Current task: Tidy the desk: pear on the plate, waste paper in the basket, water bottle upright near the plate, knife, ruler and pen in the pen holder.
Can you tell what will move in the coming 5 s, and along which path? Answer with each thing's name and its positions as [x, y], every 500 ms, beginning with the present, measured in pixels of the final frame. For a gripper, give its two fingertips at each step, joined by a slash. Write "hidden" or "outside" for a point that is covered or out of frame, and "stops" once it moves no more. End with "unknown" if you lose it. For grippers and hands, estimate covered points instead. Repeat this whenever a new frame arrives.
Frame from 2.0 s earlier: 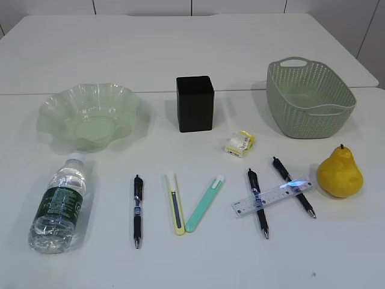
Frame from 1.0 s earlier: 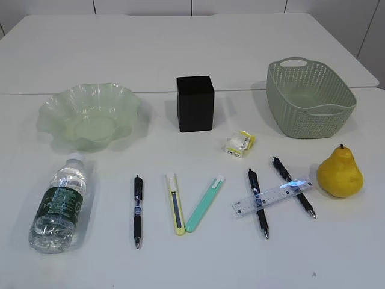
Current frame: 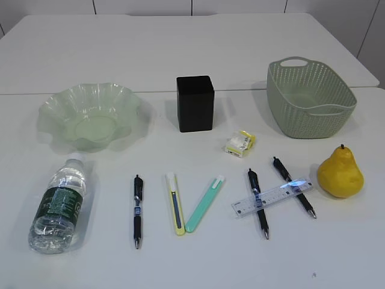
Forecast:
yellow pear: [340, 174] [340, 174] [340, 174] [340, 174] [340, 174] [340, 174] [340, 174] [341, 174] [339, 171] [337, 167] [311, 148]
robot's right gripper: outside outside outside outside [344, 139]/[370, 140] [339, 150]/[366, 151] [332, 159]/[359, 160] [336, 161]/[356, 161] [339, 160]/[353, 161] [340, 153]/[353, 154] [324, 133]/[336, 136]

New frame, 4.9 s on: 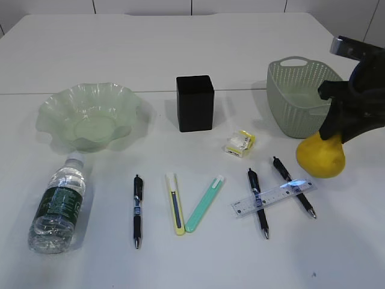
yellow pear: [321, 154] [280, 129] [239, 110] [203, 98] [191, 79] [190, 77] [189, 74] [190, 74] [194, 78] [197, 82] [198, 81]
robot's left gripper: outside outside outside outside/[14, 113] [56, 72]/[87, 103] [120, 52]/[153, 96] [138, 44]/[171, 87] [167, 40]/[196, 82] [175, 54]/[202, 97] [180, 60]/[205, 103] [182, 62]/[202, 99]
robot's right gripper: [327, 139]/[340, 141] [301, 111]/[312, 116] [242, 86]/[250, 94] [222, 80]/[231, 90] [212, 56]/[219, 69] [211, 53]/[218, 67] [210, 51]/[217, 65] [211, 51]/[218, 64] [212, 54]/[218, 67] [214, 59]/[221, 71] [214, 59]/[221, 71]

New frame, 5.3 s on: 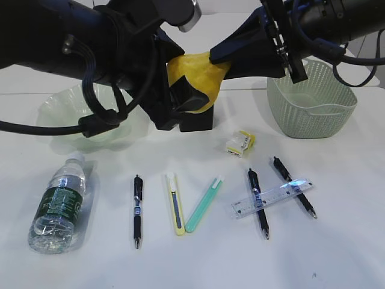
robot's right gripper: [214, 59]/[221, 71] [214, 59]/[221, 71] [214, 58]/[221, 70] [213, 55]/[222, 70] [206, 41]/[221, 68] [204, 36]/[221, 69] [205, 40]/[223, 72] [208, 45]/[227, 75] [208, 28]/[227, 58] [249, 19]/[269, 44] [309, 84]/[341, 89]

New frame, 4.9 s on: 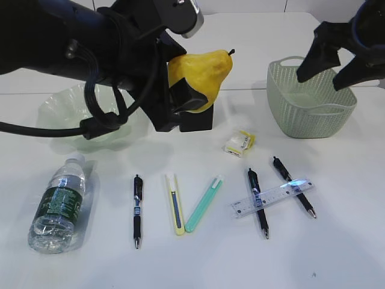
yellow pear: [199, 79] [202, 75] [188, 55] [139, 23] [96, 3] [87, 7] [78, 28] [73, 51] [73, 70] [79, 83] [74, 87]
robot's left gripper: [184, 61]/[201, 94] [187, 60]/[207, 92] [177, 41]/[202, 67] [115, 8]/[144, 26] outside [72, 1]/[102, 12] [55, 23]/[85, 30] [48, 49]/[77, 53] [62, 75]/[89, 79] [69, 85]/[94, 89] [64, 89]/[90, 92]
robot's right gripper: [300, 78]/[330, 86] [328, 94]/[362, 96] [333, 101]/[368, 102] [336, 108]/[372, 109] [350, 131]/outside [358, 129]/outside stops

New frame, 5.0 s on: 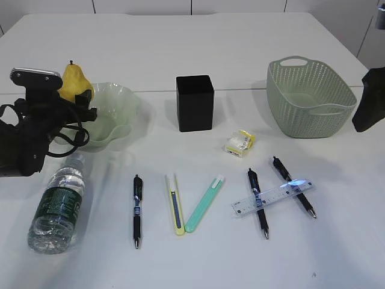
yellow pear: [74, 87] [78, 90] [80, 93] [81, 96] [81, 98] [79, 101] [73, 108] [75, 110] stops
robot's left gripper: [64, 89]/[90, 92] [68, 91]/[93, 95] [71, 99]/[96, 102] [71, 99]/[97, 103] [70, 99]/[98, 104] [69, 99]/[98, 104] [68, 98]/[99, 104] [64, 84]/[97, 89] [59, 70]/[91, 75] [43, 56]/[77, 59] [26, 57]/[61, 60]

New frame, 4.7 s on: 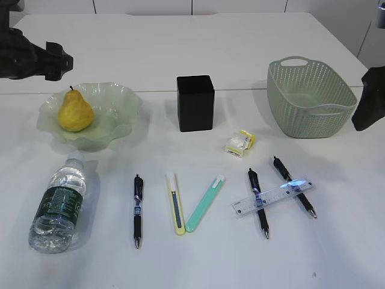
robot's left gripper: [36, 57]/[70, 60] [18, 60]/[54, 63] outside/[34, 83] outside/[9, 115] outside/[6, 115] outside/[9, 118] stops
robot's right gripper: [360, 126]/outside [359, 129]/outside [359, 129]/outside [359, 129]/outside [344, 120]/[382, 124] [273, 102]/[305, 98] [245, 123]/[272, 118] [237, 135]/[263, 130] [233, 140]/[258, 135] [233, 149]/[256, 144] [240, 148]/[246, 147]

